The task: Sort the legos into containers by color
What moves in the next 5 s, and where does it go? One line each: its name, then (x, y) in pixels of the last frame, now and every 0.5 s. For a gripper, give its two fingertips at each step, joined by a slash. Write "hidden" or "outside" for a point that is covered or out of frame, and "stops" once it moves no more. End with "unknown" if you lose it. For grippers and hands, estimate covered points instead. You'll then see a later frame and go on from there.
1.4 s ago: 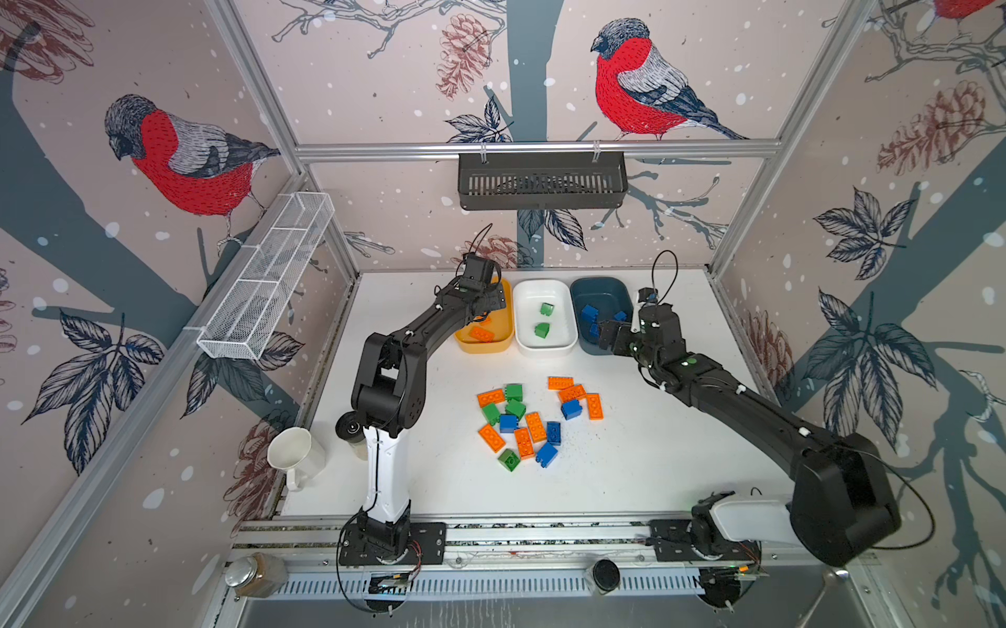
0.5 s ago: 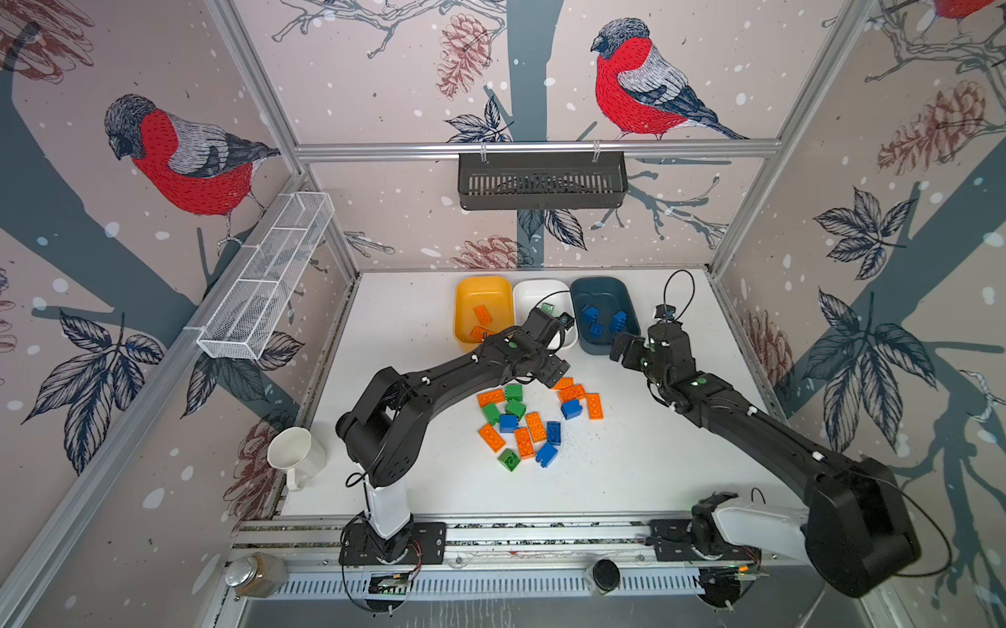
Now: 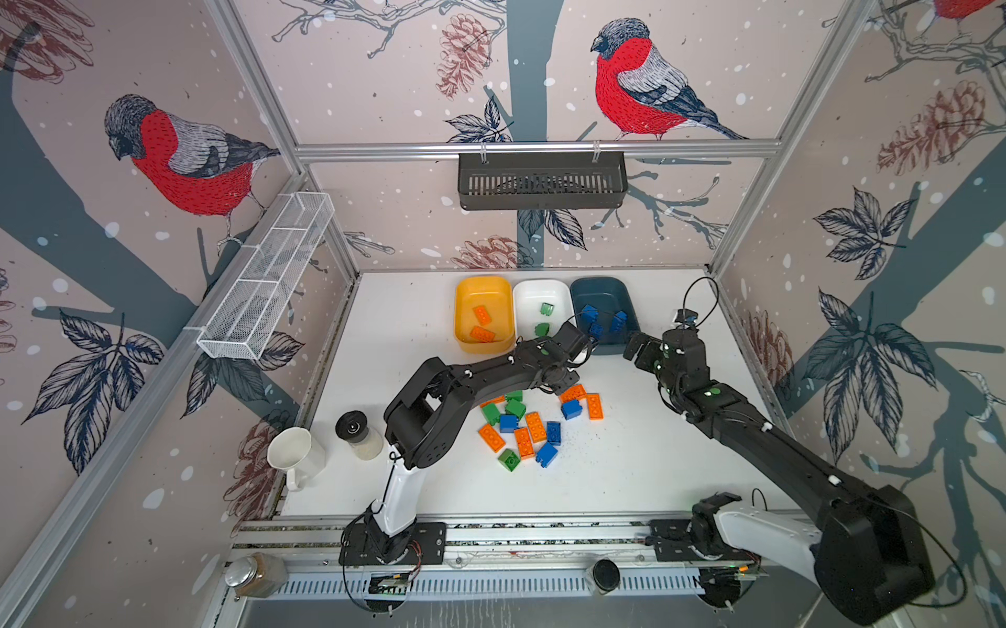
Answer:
orange lego brick: hidden hidden hidden hidden (560, 394) (544, 382) (519, 361) (493, 340) (487, 329) stops
left gripper: (577, 382)/(558, 394) (578, 382)/(560, 394) (580, 382)/(562, 394) (580, 384)/(563, 397) (579, 389)/(563, 402) (561, 377)/(546, 389) (531, 354)/(517, 365) (501, 331)/(489, 341) (494, 316)/(480, 327) (499, 311)/(483, 322) (500, 310)/(485, 321)
right gripper: (630, 338)/(627, 356) (632, 338)/(628, 357) (633, 338)/(630, 358) (634, 338)/(631, 358) (635, 338)/(632, 358) (622, 357)/(622, 378) (600, 389)/(606, 411) (578, 421)/(590, 444) (567, 437)/(580, 461) (566, 436)/(578, 459) (570, 427)/(581, 450)

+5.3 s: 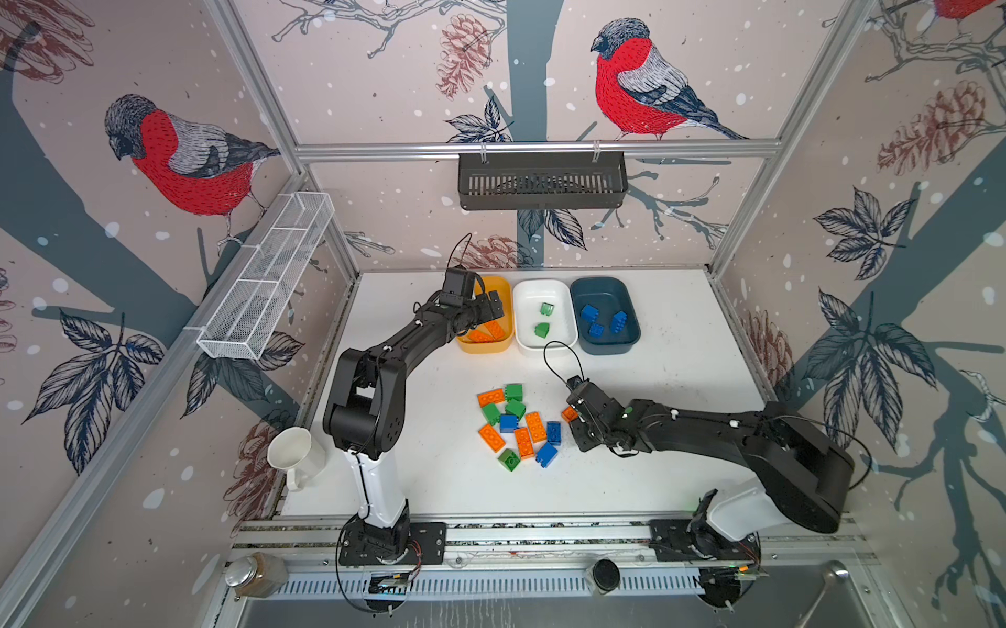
green lego brick: (514, 392) (514, 392) (514, 392) (514, 392) (514, 392) hidden hidden hidden hidden (558, 312) (559, 312)
left gripper: (501, 309)/(486, 320) (509, 319)/(495, 330) (516, 329)/(505, 340) (527, 350)/(515, 360) (536, 383)/(517, 391) (531, 397)/(509, 402) (532, 385)/(514, 390) (542, 355)/(527, 361) (552, 325)/(539, 332) (563, 311)/(545, 319) (534, 344)/(511, 351)
right gripper: (571, 427)/(583, 449) (583, 385)/(592, 405) (595, 344)/(600, 361) (599, 317)/(602, 334) (597, 316)/(600, 334) (615, 318)/(614, 337) (630, 323)/(627, 343) (622, 333)/(622, 354) (615, 343)/(618, 365) (600, 349)/(607, 371) (576, 349)/(587, 372)

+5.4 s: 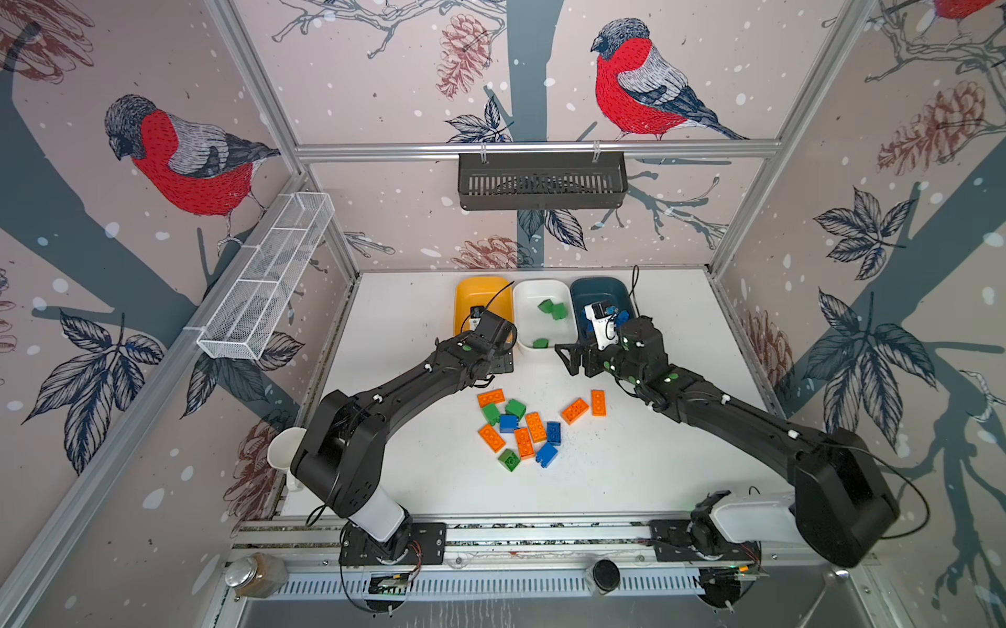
orange lego brick: (490, 397) (490, 397) (490, 397) hidden hidden hidden (485, 325) hidden (486, 327) stops
left gripper: (511, 371)/(484, 377) (508, 385)/(477, 394) (504, 396)/(475, 404) (504, 391)/(481, 397) (506, 360)/(486, 367) (503, 319)/(486, 327) (507, 309)/(487, 319) (505, 318)/(486, 327) (498, 350)/(478, 359) (494, 362)/(474, 371) (494, 364)/(473, 373)
right gripper: (556, 349)/(572, 374) (557, 345)/(572, 371) (558, 342)/(572, 369) (559, 341)/(573, 368) (562, 340)/(574, 366) (564, 341)/(575, 368) (565, 348)/(575, 375) (556, 370)/(569, 395) (535, 397)/(551, 418) (513, 403)/(533, 422) (511, 405)/(530, 424)

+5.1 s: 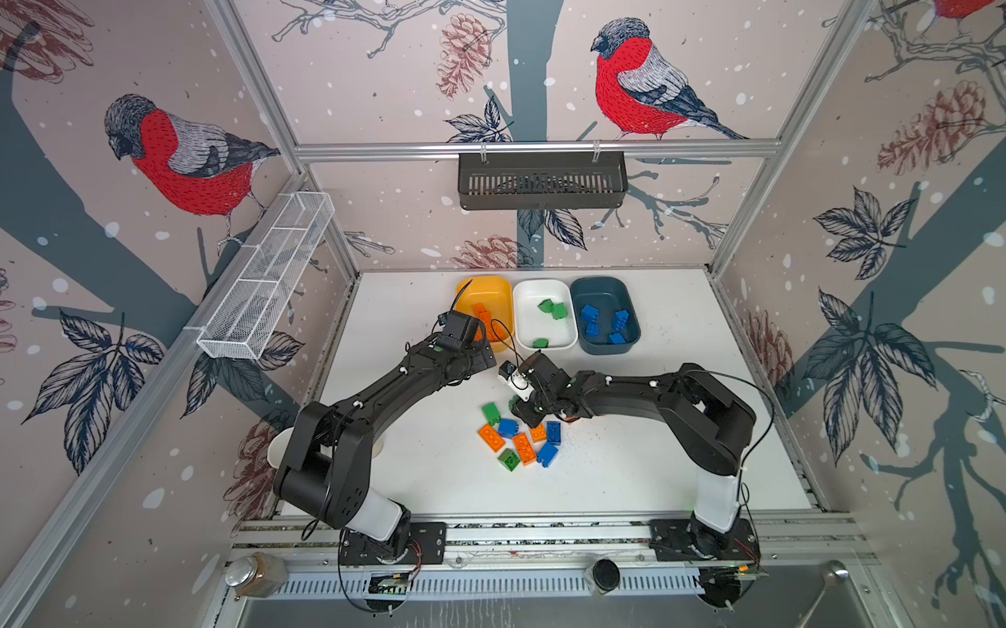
green lego brick: (517, 408) (535, 368) (551, 330) hidden (550, 323) stops
orange lego brick: (492, 438) (492, 438) (492, 438) (492, 438) (492, 438) (492, 438) (492, 438) (491, 439) (488, 441) (481, 413) hidden
left gripper: (494, 364)/(473, 374) (497, 368)/(476, 378) (495, 383)/(474, 392) (489, 420)/(460, 437) (492, 435)/(458, 456) (494, 433)/(459, 454) (493, 434)/(459, 451) (499, 435)/(466, 448) (501, 436)/(473, 446) (494, 413)/(468, 419) (494, 331)/(476, 341)
right gripper: (511, 405)/(530, 424) (531, 370)/(547, 391) (548, 332)/(559, 354) (541, 314)/(550, 336) (545, 321)/(554, 344) (554, 327)/(562, 352) (558, 327)/(564, 352) (559, 328)/(565, 353) (560, 329)/(566, 354) (558, 336)/(566, 363) (547, 367)/(558, 392)

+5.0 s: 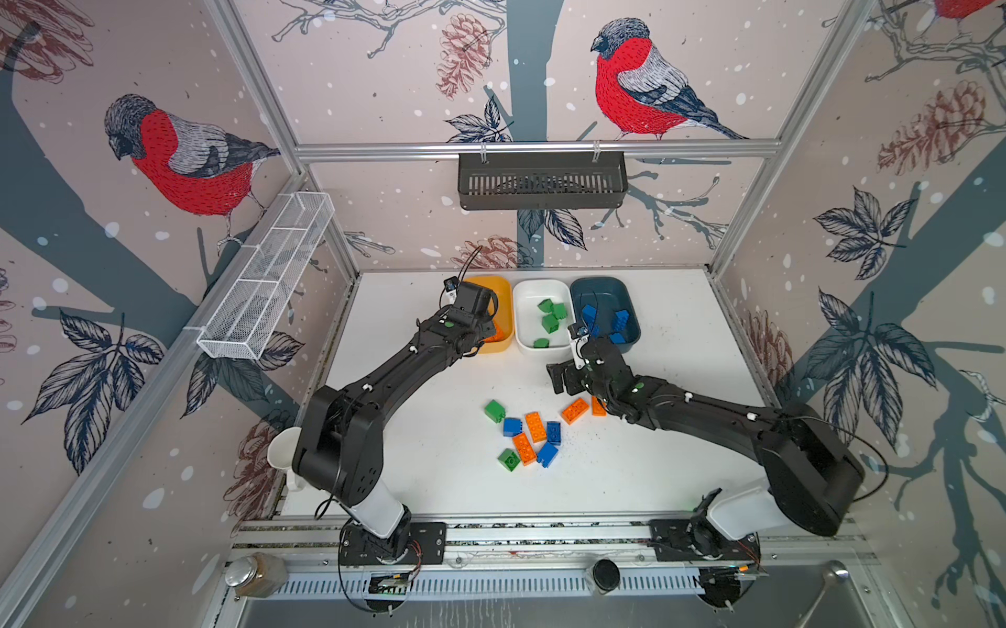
blue lego brick: (553, 432) (553, 432) (553, 432) (553, 432) (555, 424) hidden hidden hidden hidden hidden (605, 321)
left gripper: (494, 331)/(476, 341) (499, 308)/(483, 317) (507, 300)/(489, 310) (508, 321)/(488, 330) (503, 331)/(484, 341) (503, 331)/(484, 341) (509, 333)/(491, 342) (518, 335)/(502, 343) (552, 356)/(536, 366) (574, 387)/(556, 400) (590, 411)/(570, 429)
right gripper: (547, 367)/(558, 392) (553, 387)/(563, 412) (559, 404)/(568, 429) (554, 419)/(566, 444) (550, 429)/(563, 453) (549, 427)/(562, 449) (567, 406)/(578, 427) (602, 372)/(608, 394) (617, 325)/(619, 343) (620, 314)/(618, 334) (629, 309)/(624, 332)

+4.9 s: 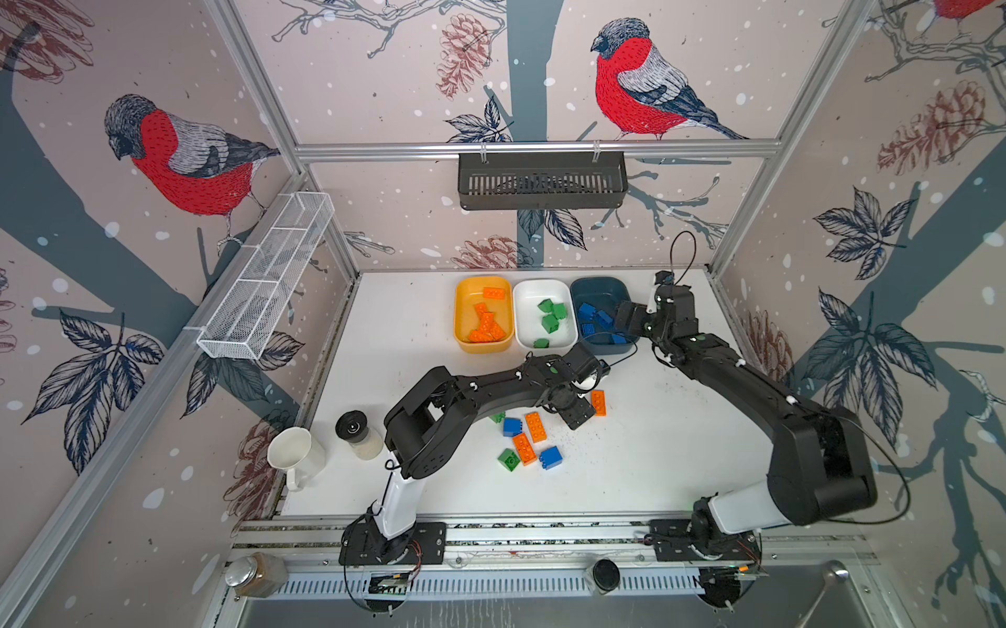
orange lego brick: hidden hidden (560, 389) (524, 342) (488, 323) stops
left gripper: (591, 411)/(571, 429) (588, 411)/(568, 427) (573, 395)/(557, 410) (532, 350)/(521, 367) (497, 321)/(487, 333) (495, 310)/(480, 321) (498, 305)/(482, 318) (493, 308)/(478, 321) (487, 311)/(473, 324) stops
right gripper: (623, 308)/(618, 330) (647, 313)/(640, 336) (650, 314)/(644, 337) (636, 315)/(632, 338) (612, 326)/(611, 349) (580, 352)/(588, 377) (559, 385)/(563, 418) (546, 420)/(553, 454) (534, 449)/(551, 477) (535, 447)/(550, 470) (542, 435)/(553, 455)

